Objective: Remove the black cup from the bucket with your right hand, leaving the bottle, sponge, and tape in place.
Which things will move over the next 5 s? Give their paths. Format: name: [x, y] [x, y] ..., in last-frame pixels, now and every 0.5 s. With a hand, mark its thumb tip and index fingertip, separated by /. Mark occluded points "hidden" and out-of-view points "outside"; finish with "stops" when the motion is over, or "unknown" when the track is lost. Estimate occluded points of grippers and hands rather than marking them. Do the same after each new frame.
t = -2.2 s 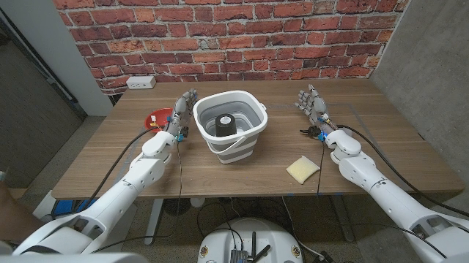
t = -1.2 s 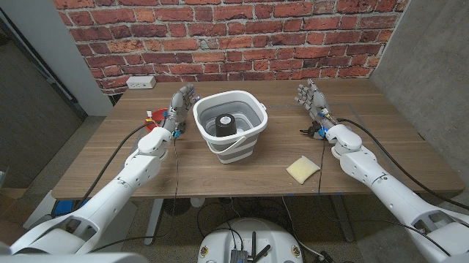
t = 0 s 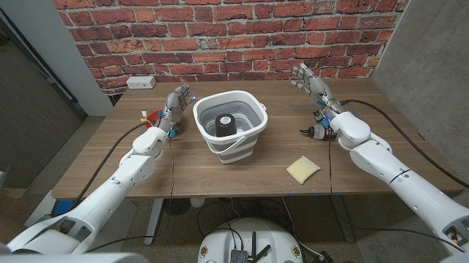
right robot hand: [300, 72]/[301, 64] [292, 68]/[292, 63] [283, 65]/[283, 62] [269, 68]/[271, 62] [260, 76]/[262, 64] [252, 86]/[253, 68] [247, 96]/[244, 75] [244, 104]/[238, 80] [242, 110]/[233, 85] [239, 115]/[228, 91] [237, 120]/[223, 97]

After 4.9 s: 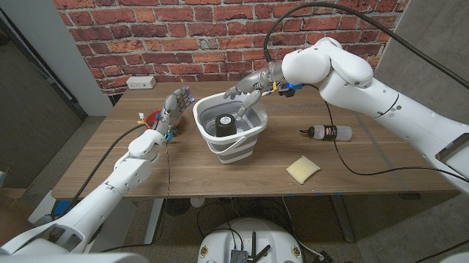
left robot hand: [177, 96]/[186, 87] [178, 96]/[187, 88] [178, 98]/[188, 90] [179, 99]/[188, 91] [180, 100]/[189, 92] [180, 100]/[189, 92] [180, 101]/[190, 93] stops
right robot hand: [237, 119]/[224, 96] [235, 123]/[221, 102] [234, 128]/[219, 105] [234, 131]/[217, 109] [234, 133]/[217, 114] [233, 134]/[216, 116] [232, 134]/[216, 118] [232, 134]/[217, 118] [232, 134]/[219, 118] [233, 132]/[220, 116] [235, 130]/[220, 114]

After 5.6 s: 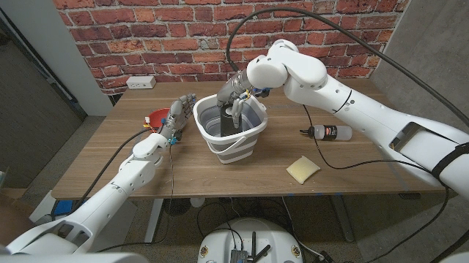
black cup: [231, 125] [233, 121] [235, 117] [236, 112] [235, 106] [235, 99] [235, 92] [238, 87] [241, 83] [247, 79] [256, 76]
right robot hand: [237, 127]/[221, 111] [239, 123]/[223, 107] [241, 119]/[226, 103] [243, 113]/[228, 98] [242, 105]/[230, 89] [244, 98]/[234, 81] [246, 90]/[238, 73] [251, 85]/[246, 68] [255, 81]/[253, 64] [262, 77]/[261, 60] [270, 74]/[272, 58]

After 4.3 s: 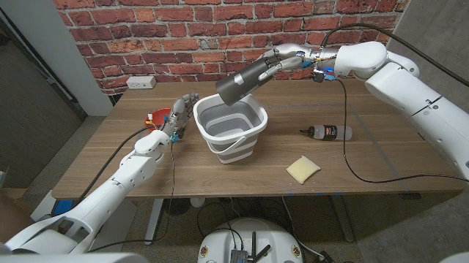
black cup: [244, 80] [251, 77] [263, 74] [276, 73] [286, 74] [293, 76] [297, 80] [299, 84] [299, 86] [298, 88] [298, 91]
right robot hand: [259, 79]/[257, 61] [266, 75]/[267, 58] [277, 73]/[279, 58] [290, 73]/[293, 59] [300, 74]/[303, 62] [306, 76]/[309, 65] [309, 79]/[313, 68] [310, 83]/[313, 71] [309, 85]/[313, 73] [307, 87]/[311, 74] [305, 89]/[309, 74]

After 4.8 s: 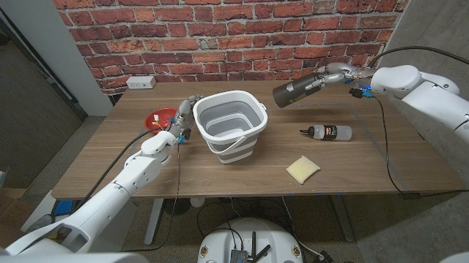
black cup: [298, 90] [298, 92] [298, 94] [299, 95] [299, 97] [300, 101] [300, 104] stops
right robot hand: [306, 88]/[309, 74] [305, 90]/[308, 75] [304, 91]/[306, 75] [303, 92]/[304, 77] [303, 94]/[303, 78] [302, 97]/[302, 81] [302, 100]/[301, 84] [302, 103]/[300, 87] stops

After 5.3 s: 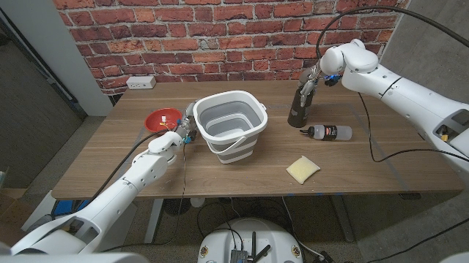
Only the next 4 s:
right robot hand: [302, 106]/[299, 88] [299, 107]/[296, 87] [297, 105]/[295, 86] [295, 101]/[295, 83] [293, 96]/[295, 78] [294, 89]/[299, 73] [299, 82]/[305, 68] [304, 78]/[310, 69] [310, 75]/[314, 71]

